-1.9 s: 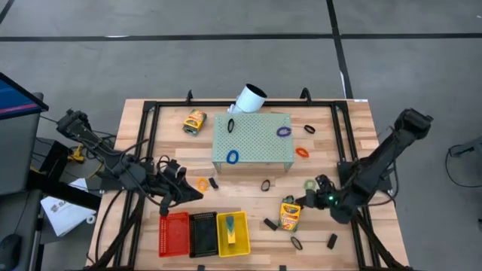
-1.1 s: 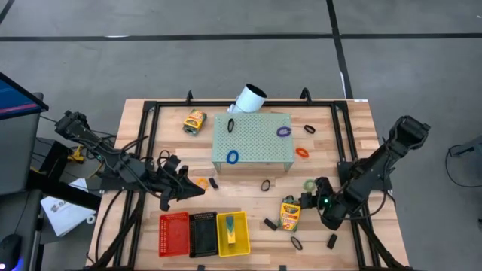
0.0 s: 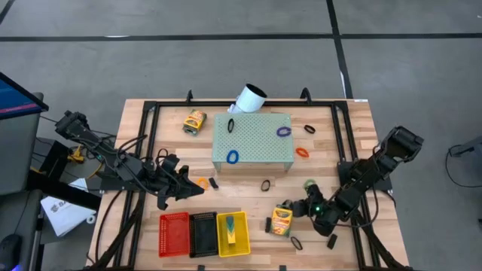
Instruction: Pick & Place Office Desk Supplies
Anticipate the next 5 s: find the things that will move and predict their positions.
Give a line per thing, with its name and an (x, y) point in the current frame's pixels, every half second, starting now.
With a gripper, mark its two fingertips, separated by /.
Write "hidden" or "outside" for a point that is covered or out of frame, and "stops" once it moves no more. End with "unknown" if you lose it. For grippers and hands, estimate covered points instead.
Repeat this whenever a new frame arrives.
yellow and green crayon box: (281, 221) (279, 220) (279, 210) (260, 214) (244, 218) (237, 220) (236, 222) (237, 221) (239, 220) (240, 221) (234, 223)
robot's left gripper: (204, 191)/(204, 191) (204, 192)/(204, 192) (203, 197)/(203, 197) (198, 208)/(198, 208) (190, 220)/(190, 220) (185, 225)/(185, 225) stops
robot's right gripper: (290, 206)/(291, 206) (288, 204)/(288, 204) (282, 204)/(282, 204) (270, 202)/(270, 202) (245, 211)/(245, 211) (239, 214)/(239, 214) (242, 216)/(242, 216) (245, 218)/(245, 218) (245, 214)/(245, 214) (246, 216)/(246, 216) (241, 215)/(241, 215)

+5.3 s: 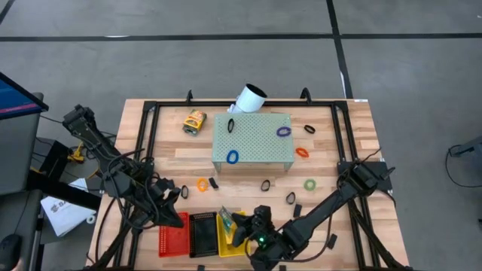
robot's left gripper: (183, 227)/(183, 227) (179, 232)/(179, 232) (177, 233)/(177, 233) (177, 233)/(177, 233) (176, 235)/(176, 235) (175, 236)/(175, 236) (177, 235)/(177, 235) (212, 178)/(212, 179) (182, 140)/(190, 139) (186, 143)/(191, 138) (183, 135)/(186, 130)
robot's right gripper: (233, 214)/(233, 214) (232, 227)/(232, 227) (225, 219)/(225, 219) (227, 222)/(228, 222) (226, 223)/(231, 221) (226, 230)/(228, 229) (228, 217)/(231, 216) (252, 190)/(256, 187) (274, 173)/(277, 171) (286, 148)/(289, 146) (294, 133)/(298, 131)

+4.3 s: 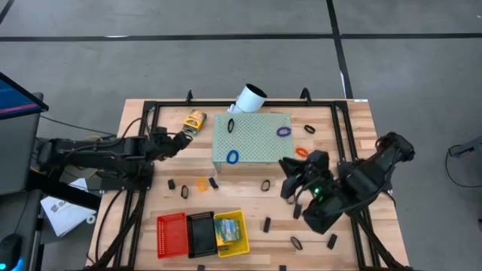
yellow and green crayon box: (194, 122) (194, 122) (194, 122) (194, 122) (194, 122) (194, 122) (195, 122) (196, 123) (196, 124) (199, 125) (208, 121)
robot's left gripper: (185, 143)/(190, 139) (182, 137)/(185, 132) (187, 136)/(190, 132) (189, 135)/(192, 131) (187, 133)/(189, 130) (186, 133)/(188, 131) (187, 132)/(187, 132) (191, 128)/(191, 128) (192, 120)/(192, 120) (189, 115)/(189, 115) (194, 119)/(194, 119)
robot's right gripper: (279, 159)/(283, 158) (293, 136)/(296, 134) (296, 135)/(299, 133) (296, 140)/(299, 138) (296, 142)/(299, 140) (296, 144)/(299, 142) stops

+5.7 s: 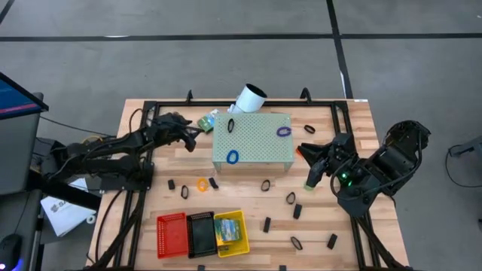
robot's left gripper: (192, 122)/(201, 131) (189, 114)/(202, 124) (198, 109)/(209, 120) (193, 113)/(205, 123) (198, 116)/(209, 128) (200, 118)/(210, 130) (201, 120)/(211, 132) (200, 119)/(210, 131) (200, 120)/(210, 132) (197, 125)/(207, 136) (201, 121)/(211, 133)

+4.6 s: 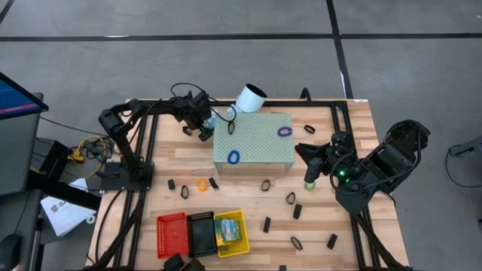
yellow and green crayon box: (209, 120) (210, 120) (210, 120) (210, 120) (207, 117) (201, 115) (201, 140) (202, 165) (210, 192) (221, 211) (228, 218)
robot's left gripper: (198, 125)/(207, 137) (201, 121)/(211, 133) (203, 122)/(213, 133) (203, 123)/(211, 132) (199, 118)/(207, 127) (190, 112)/(199, 121) (186, 125)/(194, 134) (193, 161)/(197, 172) (199, 195)/(199, 207) (214, 221)/(214, 233) (217, 223)/(216, 238)
robot's right gripper: (295, 146)/(298, 144) (295, 147)/(297, 145) (294, 147)/(297, 146) (294, 147)/(297, 146) (294, 147)/(297, 145) (294, 146)/(297, 145) (295, 145)/(298, 144) (294, 148)/(297, 146) (296, 158)/(299, 155) (300, 175)/(303, 171) (302, 184)/(304, 179)

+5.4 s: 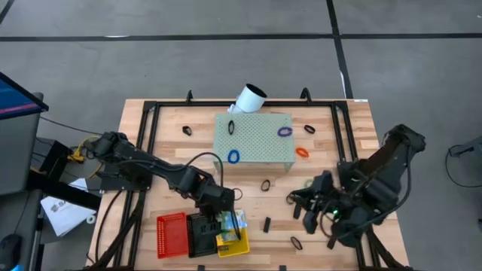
robot's left gripper: (219, 218)/(218, 233) (221, 218)/(221, 234) (224, 219)/(225, 235) (222, 221)/(224, 236) (223, 218)/(224, 233) (222, 218)/(223, 233) (223, 218)/(225, 234) (223, 219)/(225, 234) (223, 215)/(225, 231) (225, 214)/(228, 231) (227, 213)/(230, 229)
robot's right gripper: (288, 196)/(290, 192) (266, 209)/(268, 205) (263, 213)/(264, 210) (249, 223)/(250, 220) (245, 221)/(247, 218) (243, 226)/(244, 222) (243, 226)/(244, 223) (240, 230)/(241, 226) (238, 227)/(239, 223) stops

